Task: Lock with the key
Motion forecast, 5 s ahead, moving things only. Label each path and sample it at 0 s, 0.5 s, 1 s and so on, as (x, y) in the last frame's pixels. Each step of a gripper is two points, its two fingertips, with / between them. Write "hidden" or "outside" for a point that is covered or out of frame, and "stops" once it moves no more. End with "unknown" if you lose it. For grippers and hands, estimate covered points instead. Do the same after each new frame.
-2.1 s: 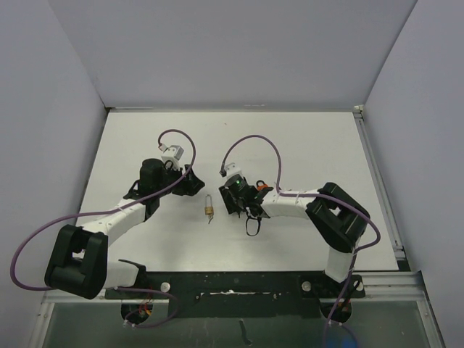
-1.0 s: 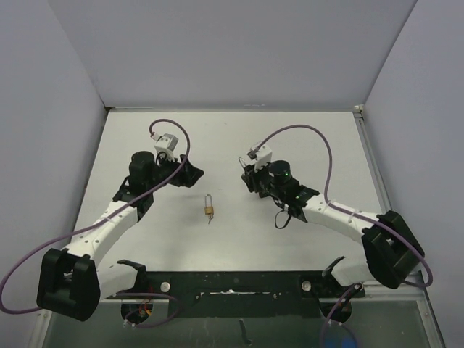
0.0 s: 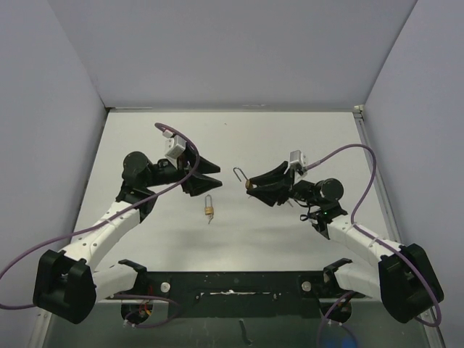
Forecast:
small silver keys: (251, 194) (250, 198) hidden (246, 198) (245, 197) (247, 201) (244, 200) (242, 201) hidden (243, 199) hidden
robot's left gripper: (220, 169)/(222, 182) (226, 169)/(227, 182) (234, 171)/(234, 176) (235, 173)/(235, 177) (235, 176)/(235, 178) (235, 177)/(235, 179) (241, 180)/(241, 183) (239, 180)/(240, 182) stops
robot's right gripper: (248, 189)/(249, 181) (248, 193)/(248, 184) (243, 197)/(243, 188) (242, 194)/(243, 186) (241, 198)/(244, 180) (245, 196)/(251, 172) (239, 196)/(244, 179) (237, 195)/(241, 183) (236, 193)/(238, 187) stops

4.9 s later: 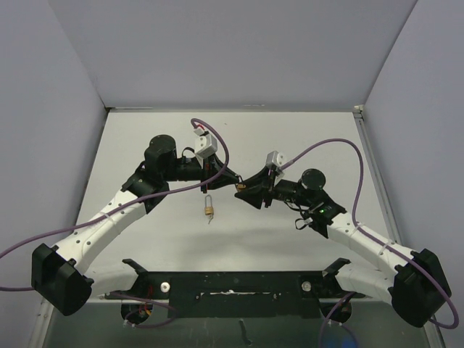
small silver keys: hidden (244, 199) (246, 203) hidden (247, 202) (248, 203) (248, 204) (247, 201) (247, 199) (242, 196) (238, 190)
robot's left gripper: (239, 177)/(239, 180) (239, 177)/(239, 180) (238, 181)/(238, 183) (239, 181)/(239, 183) (239, 181)/(239, 184) (239, 182)/(239, 184) (241, 185)/(241, 187) (243, 184)/(243, 186) (242, 181)/(242, 183) (238, 176)/(239, 178) (231, 165)/(232, 167)
robot's right gripper: (235, 194)/(237, 185) (235, 192)/(236, 188) (237, 196)/(237, 192) (239, 196)/(239, 191) (238, 195)/(239, 190) (238, 195)/(239, 190) (238, 199)/(238, 194) (238, 195)/(238, 190) (238, 193)/(238, 188) (242, 199)/(250, 169) (249, 189)/(260, 175)

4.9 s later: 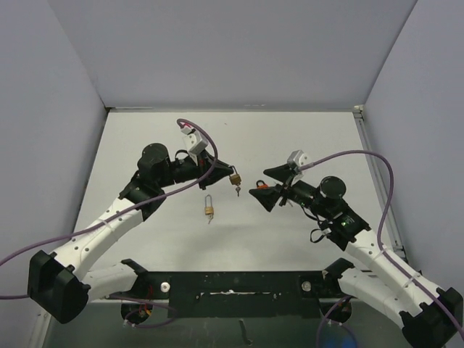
small brass padlock: (235, 177) (235, 176) (236, 176) (235, 175) (234, 173) (225, 161) (223, 165) (227, 184) stops
robot's left gripper: (232, 168)/(233, 170) (233, 166)/(234, 168) (233, 166)/(233, 168) (233, 166)/(234, 168) (231, 163)/(232, 165) (222, 151)/(223, 153) (221, 151)/(222, 152) (226, 178)/(227, 178) (229, 172)/(230, 173) (226, 173)/(231, 175) (221, 162)/(229, 164)
robot's right gripper: (250, 190)/(263, 172) (244, 190)/(253, 180) (238, 190)/(245, 180) (237, 186)/(241, 181) (235, 186)/(236, 185) (233, 192)/(234, 190) (242, 197)/(244, 195) (241, 185)/(243, 185) (243, 182)/(245, 182) (237, 183)/(238, 182) (236, 183)/(238, 183)

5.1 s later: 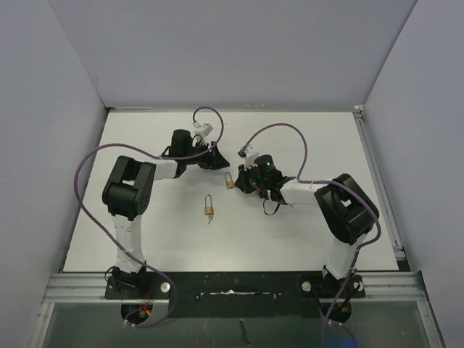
robot's left gripper: (221, 162)/(229, 164) (217, 166)/(226, 168) (211, 163)/(220, 166) (199, 166)/(211, 169) (185, 169)/(200, 173) (174, 175)/(190, 177) stops
robot's right gripper: (237, 184)/(238, 183) (234, 185)/(242, 181) (234, 176)/(243, 172) (221, 191)/(231, 183) (205, 213)/(218, 199) (203, 216)/(219, 201) (204, 211)/(217, 201) (206, 211)/(217, 204) (207, 213)/(217, 208) stops

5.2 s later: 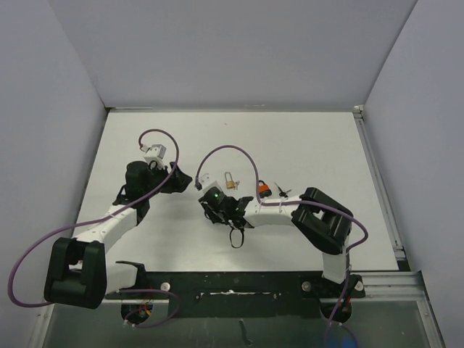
long-shackle brass padlock with keys: hidden (238, 168) (248, 166) (245, 177) (244, 184) (239, 191) (239, 188) (237, 184) (235, 180) (236, 186) (236, 186)
robot's left gripper: (176, 177)/(191, 178) (177, 167)/(191, 171) (212, 169)/(215, 182) (223, 165)/(228, 181) (227, 163)/(228, 182) (229, 171)/(229, 178) (231, 176)/(231, 179) (231, 176)/(231, 178) (230, 168)/(230, 170) (234, 178)/(234, 180) (234, 178)/(235, 180)
robot's right gripper: (212, 211)/(219, 206) (234, 177)/(241, 172) (254, 174)/(258, 168) (249, 187)/(250, 179) (248, 193)/(248, 185) (242, 201)/(242, 192) (241, 196)/(242, 188) (240, 201)/(243, 183) (242, 202)/(247, 179) (235, 193)/(238, 180) (232, 196)/(233, 188)

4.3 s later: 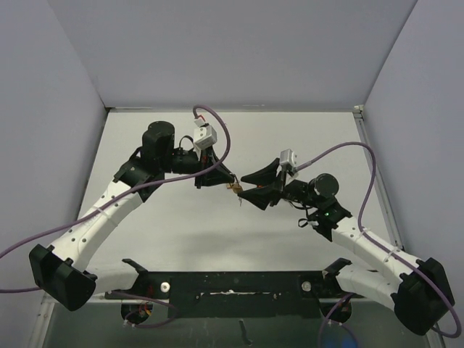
robot's right gripper: (238, 192)/(241, 179) (233, 196)/(234, 186) (231, 195)/(232, 188) stops

